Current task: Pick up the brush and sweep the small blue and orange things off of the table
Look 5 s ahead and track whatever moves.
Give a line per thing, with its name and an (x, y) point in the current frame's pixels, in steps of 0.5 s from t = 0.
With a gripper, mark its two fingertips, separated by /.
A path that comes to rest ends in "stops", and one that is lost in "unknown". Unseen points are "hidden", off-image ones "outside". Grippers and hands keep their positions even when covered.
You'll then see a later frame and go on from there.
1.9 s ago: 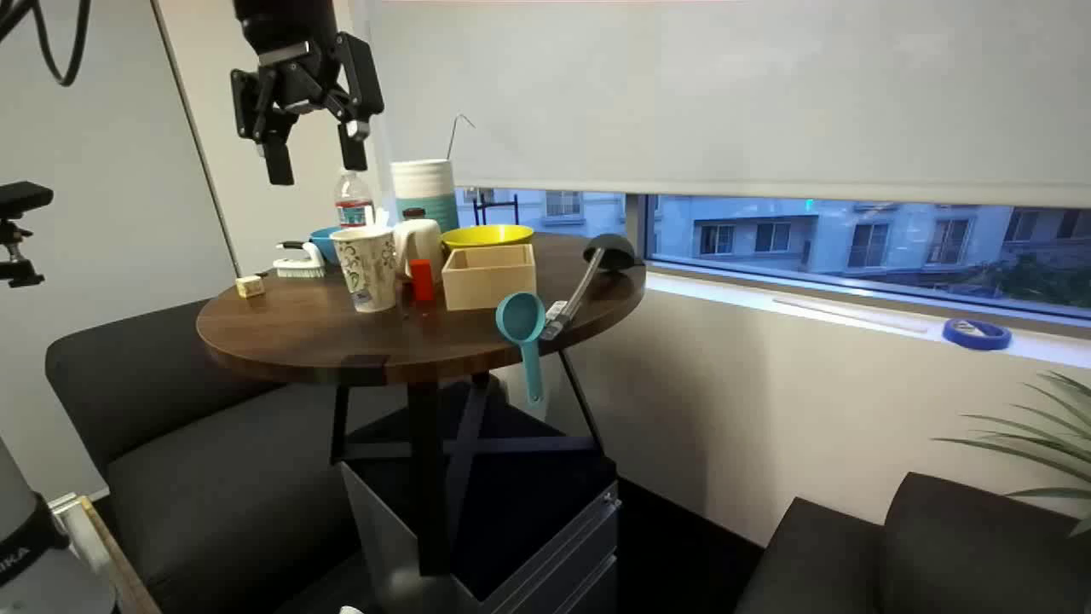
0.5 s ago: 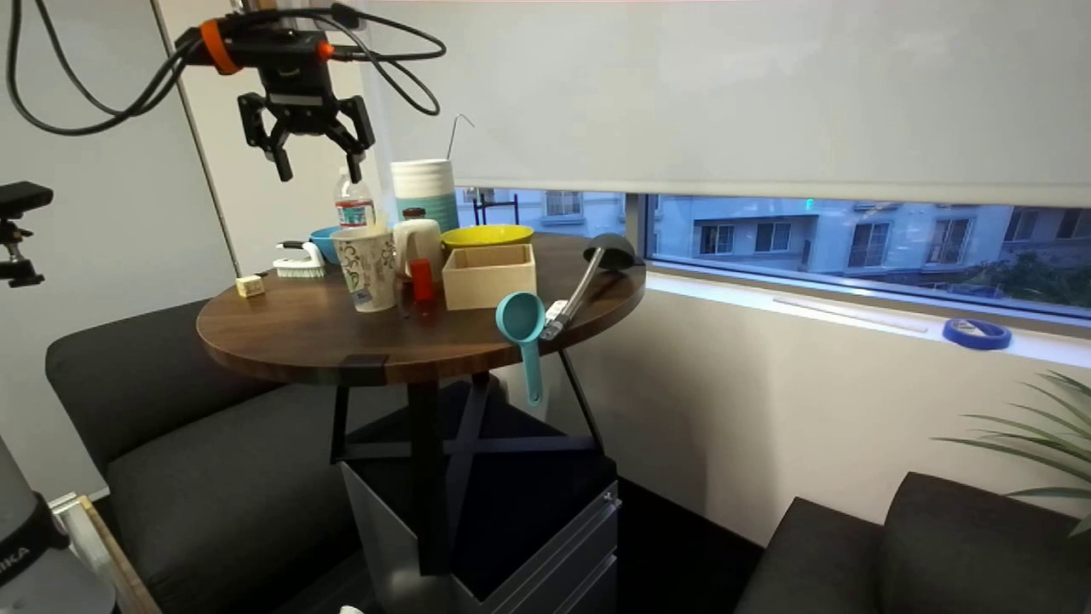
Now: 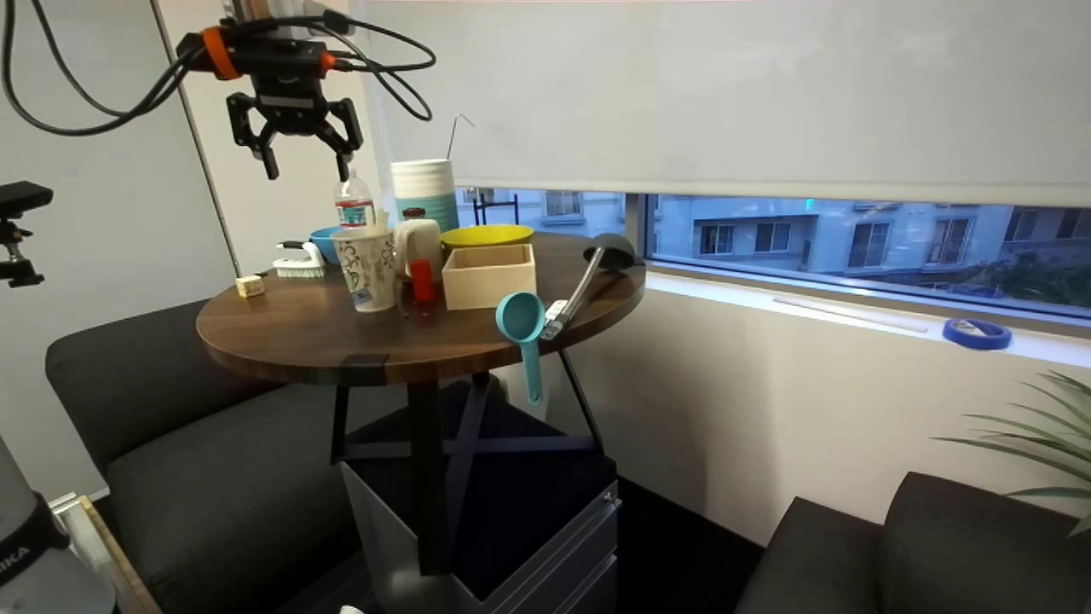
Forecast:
white scrub brush: (298, 261) (298, 261) (298, 261) (298, 261) (298, 261) (298, 261) (298, 261) (295, 262) (298, 263) (296, 246) (292, 226)
gripper: (343, 180)/(278, 178) (279, 177)/(212, 177) (274, 184)/(208, 185) (264, 201)/(206, 209) (277, 221)/(228, 233) (280, 235)/(236, 249) (287, 236)/(248, 253) (287, 245)/(262, 258) (286, 250)/(277, 254) (287, 237)/(278, 242) (277, 191)/(265, 194)

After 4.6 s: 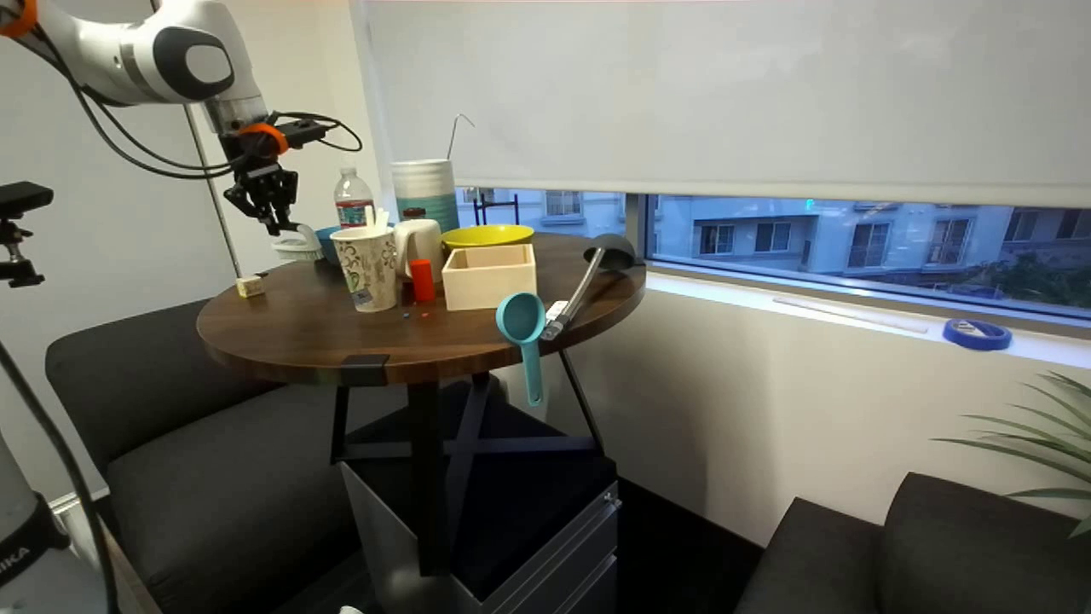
white scrub brush: (295, 242) (291, 222) (288, 202) (289, 204) (288, 217) (289, 235) (298, 260) (321, 274) (352, 281) (381, 287) (401, 288)
gripper: (285, 228)/(276, 233) (279, 185)/(266, 188) (287, 176)/(273, 179) (297, 185)/(282, 188) (286, 204)/(270, 206) (285, 215)/(269, 217) (294, 241)/(278, 243) (300, 249)/(283, 251) (327, 270)/(312, 274) (370, 267)/(357, 272) (395, 269)/(384, 276)

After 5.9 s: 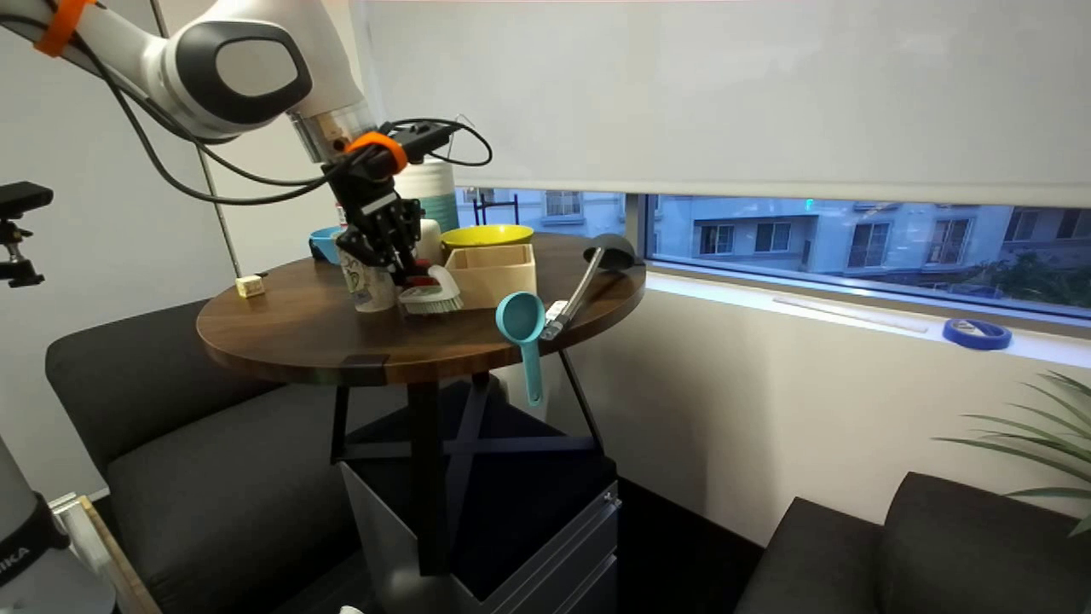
white scrub brush: (430, 292) (425, 296) (397, 305) (375, 312) (400, 289) (412, 297) (410, 303) (382, 313) (355, 321) (331, 328) (313, 331)
small blue piece: (406, 314) (404, 317) hidden (348, 338) (346, 339) (346, 339) (346, 339) (345, 340) (329, 345) (306, 353) (290, 359)
small orange piece: (425, 314) hidden hidden hidden (370, 334) (370, 334) (370, 334) (367, 337) (342, 345) (319, 352) (303, 358)
gripper: (413, 276)/(404, 283) (409, 280)/(400, 288) (384, 288)/(374, 294) (359, 295)/(347, 300) (390, 269)/(380, 276) (401, 282)/(392, 289) (393, 286)/(383, 293) (366, 293)/(354, 299) (340, 300)/(327, 305) (318, 305)/(304, 310) (295, 311)/(280, 315)

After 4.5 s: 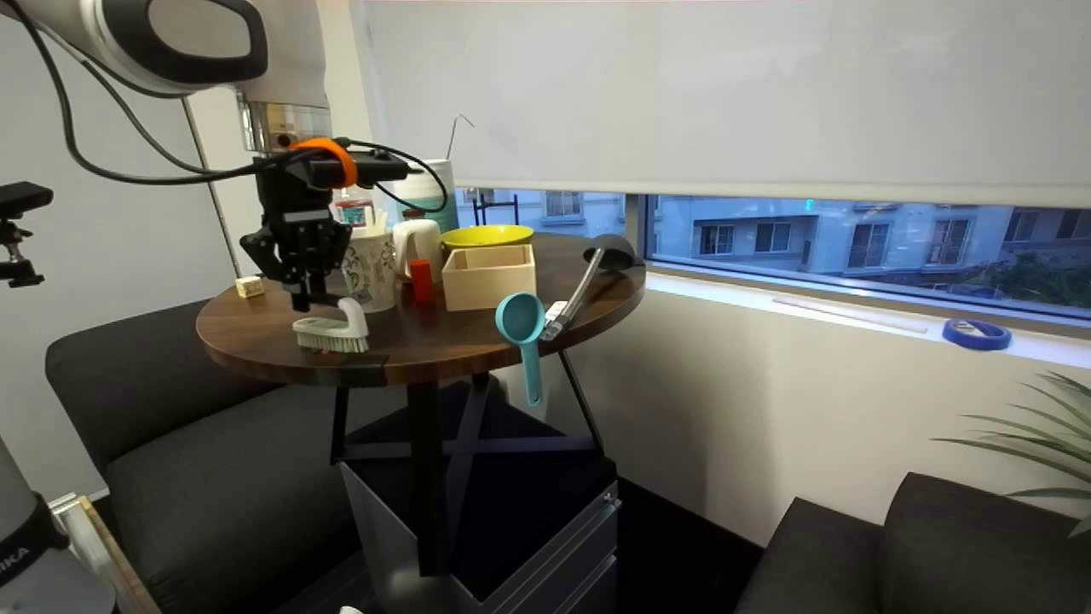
white scrub brush: (332, 327) (312, 332) (319, 322) (356, 297) (367, 306) (365, 314) (353, 320) (328, 328) (293, 339) (257, 347) (257, 334)
small blue piece: (307, 353) (290, 358) (290, 362) (290, 362) (290, 362) (290, 362) (290, 362) (290, 362) (286, 363) hidden hidden
small orange piece: (321, 351) (303, 358) (300, 360) (300, 360) (300, 360) (300, 360) (300, 360) (300, 360) (297, 363) hidden hidden
gripper: (320, 305)/(306, 309) (297, 310)/(282, 314) (306, 299)/(291, 305) (341, 271)/(329, 278) (351, 286)/(339, 294) (349, 293)/(337, 301) (342, 297)/(329, 305) (315, 304)/(301, 311) (281, 313)/(265, 319) (244, 323)/(225, 328) (214, 335)/(193, 339)

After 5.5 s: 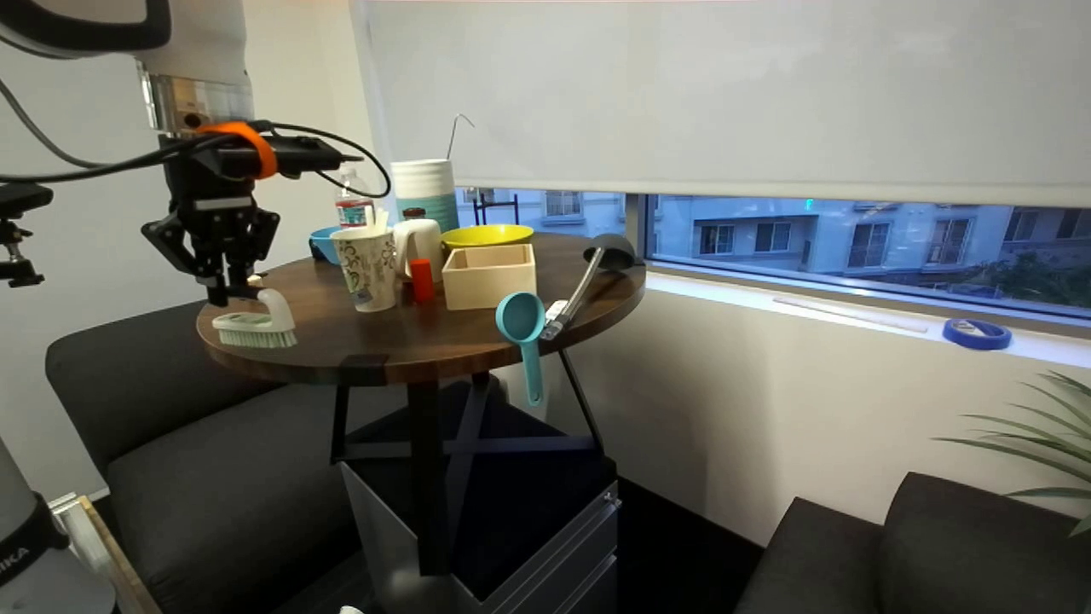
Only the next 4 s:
white scrub brush: (256, 321) (269, 315) (281, 308) (286, 302) (258, 293) stops
gripper: (241, 299)/(224, 304) (293, 271)/(280, 278) (298, 283)/(284, 289) (284, 274)/(267, 278) (253, 262)/(237, 265) (258, 273)/(242, 274) (278, 258)/(235, 263) (272, 203)/(203, 209) (260, 176)/(187, 182)

